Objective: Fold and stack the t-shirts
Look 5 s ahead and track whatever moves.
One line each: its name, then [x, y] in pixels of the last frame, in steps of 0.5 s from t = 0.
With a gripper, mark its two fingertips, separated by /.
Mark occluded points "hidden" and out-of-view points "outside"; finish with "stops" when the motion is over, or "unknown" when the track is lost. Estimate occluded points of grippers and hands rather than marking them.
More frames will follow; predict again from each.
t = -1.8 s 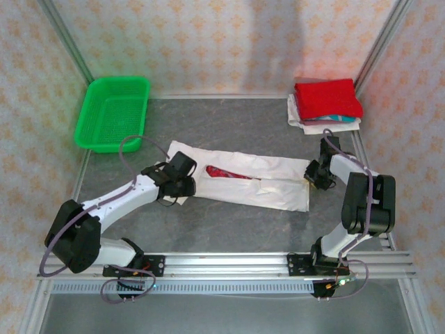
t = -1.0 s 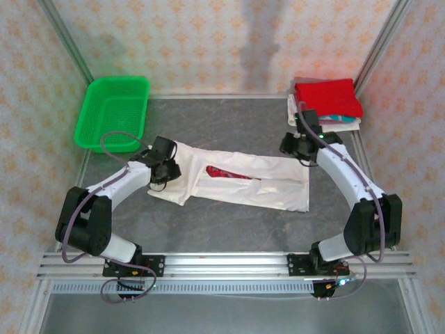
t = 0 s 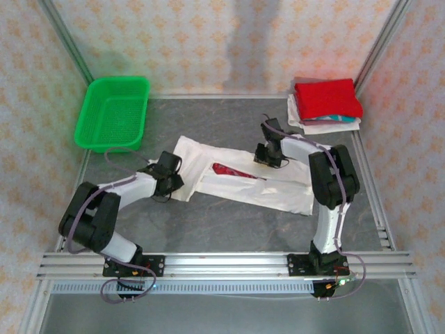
white t-shirt with red print: [240, 177] [238, 177] [232, 181] [232, 182] [227, 163] [225, 159] [225, 158] [225, 156] stops
robot's left gripper: [172, 184]/[176, 182] [183, 139]/[185, 138] [182, 137]/[184, 137] [189, 146]/[192, 145] [208, 117]/[210, 116] [201, 117]/[205, 116] [181, 110]/[188, 108] [171, 168]/[182, 164] [185, 198]/[194, 196] [191, 206]/[201, 204] [199, 206]/[208, 205]
robot's right gripper: [257, 161]/[263, 162] [251, 174]/[257, 177] [237, 174]/[245, 178] [231, 149]/[240, 150] [248, 151]/[257, 153] [247, 148]/[256, 150] [241, 144]/[245, 145] [238, 141]/[240, 141] [235, 140]/[241, 141] [240, 141]/[248, 143] [240, 148]/[248, 150]

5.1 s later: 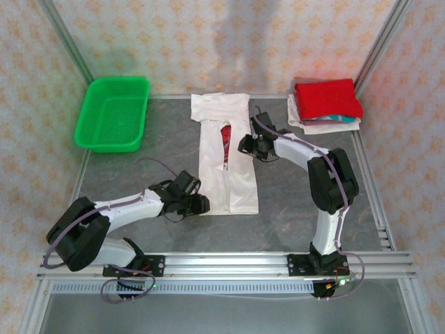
white t-shirt with red print: [226, 153] [226, 153] [226, 153] [226, 153] [226, 153] [226, 155] [225, 160] [224, 165] [223, 159] [223, 150] [222, 144]
robot's left gripper: [200, 208]/[208, 207] [198, 209]/[205, 208] [200, 208]/[205, 208] [205, 206]/[205, 206] [204, 207]/[204, 207] [203, 207]/[203, 207] [202, 205]/[202, 205] [200, 219]/[200, 219] [198, 209]/[198, 209] [196, 178]/[196, 178] [199, 156]/[199, 156]
robot's right gripper: [240, 149]/[248, 151] [244, 152]/[252, 153] [246, 158]/[253, 159] [256, 190]/[264, 193] [254, 209]/[261, 212] [252, 209]/[257, 211] [253, 207]/[253, 207] [251, 224]/[251, 224] [244, 207]/[244, 207] [248, 177]/[248, 177] [248, 157]/[248, 157]

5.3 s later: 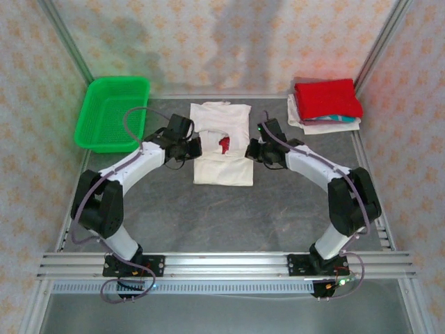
white t-shirt with red print: [222, 143] [222, 138] [222, 138] [222, 138] [222, 138] [222, 138] [220, 142] [218, 150] [219, 154] stops
robot's left gripper: [200, 150]/[200, 150] [204, 126]/[205, 126] [188, 135]/[197, 134] [208, 142]/[214, 142] [206, 99]/[212, 99] [203, 137]/[206, 137] [199, 173]/[199, 173] [194, 179]/[194, 179] [183, 184]/[190, 182] [190, 192]/[198, 191] [193, 188]/[201, 187]
robot's right gripper: [248, 152]/[248, 152] [245, 133]/[247, 133] [247, 139]/[255, 141] [234, 144]/[238, 145] [236, 124]/[240, 125] [233, 147]/[236, 147] [234, 152]/[237, 153] [236, 175]/[238, 175] [237, 180]/[245, 182] [241, 184]/[250, 187] [242, 191]/[251, 194]

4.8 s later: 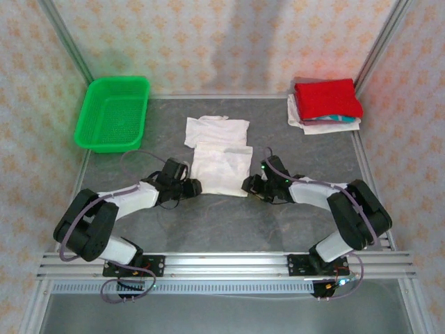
white t-shirt with red print: [220, 156] [220, 155] [220, 155] [220, 154] [219, 154] [213, 168] [208, 175] [206, 167] [203, 158] [197, 149] [195, 145]
robot's left gripper: [193, 189]/[201, 188] [189, 185]/[197, 184] [189, 188]/[196, 186] [193, 186]/[195, 186] [196, 183]/[196, 183] [192, 208]/[192, 208] [186, 193]/[186, 193] [174, 174]/[174, 174] [175, 138]/[175, 138] [160, 121]/[167, 118] [182, 128]/[191, 126]
robot's right gripper: [243, 189]/[252, 192] [240, 191]/[249, 194] [239, 192]/[246, 195] [240, 193]/[245, 195] [235, 184]/[235, 184] [244, 211]/[244, 211] [238, 190]/[238, 190] [235, 168]/[235, 168] [234, 135]/[234, 135] [210, 106]/[217, 108] [204, 139]/[209, 140]

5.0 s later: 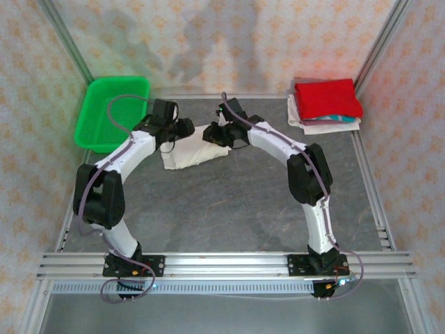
white t-shirt with red print: [195, 145] [197, 150] [200, 166] [200, 166] [200, 166] [199, 165] [199, 163] [210, 160] [246, 143] [286, 111] [303, 95]
robot's left gripper: [182, 129]/[191, 127] [184, 153]/[191, 150] [186, 168]/[193, 166] [177, 157]/[186, 154] [174, 174]/[182, 172] [176, 170]/[184, 168] [175, 170]/[186, 167] [159, 154]/[179, 147] [163, 153]/[184, 149] [162, 153]/[183, 149] [157, 156]/[179, 152]
robot's right gripper: [204, 139]/[208, 140] [209, 156]/[212, 157] [217, 164]/[222, 165] [222, 140]/[234, 143] [220, 153]/[236, 155] [211, 161]/[224, 162] [214, 159]/[218, 160] [220, 158]/[221, 158] [260, 139]/[261, 139] [297, 90]/[298, 89] [307, 82]/[308, 81]

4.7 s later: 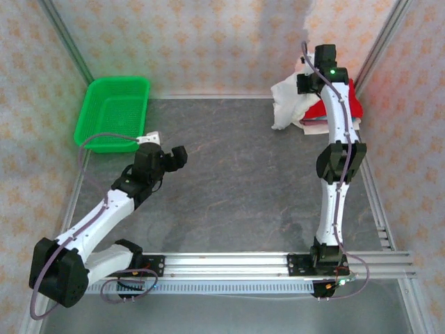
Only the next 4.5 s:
white t-shirt with red print: [296, 99] [308, 92] [321, 84] [322, 92] [323, 95] stops
robot's left gripper: [160, 152]/[182, 148] [157, 156]/[178, 152] [157, 157]/[178, 153] [157, 157]/[179, 154] [158, 155]/[180, 152] [161, 152]/[183, 148] [161, 154]/[183, 150] [154, 149]/[178, 145] [119, 161]/[145, 154] [128, 161]/[153, 157]
robot's right gripper: [301, 84]/[302, 83] [310, 76]/[311, 76] [330, 70]/[331, 70] [337, 80]/[338, 80] [340, 84]/[355, 79] [329, 81]/[348, 79] [313, 100]/[329, 100] [310, 94]/[331, 95] [297, 147]/[323, 149] [302, 155]/[326, 159]

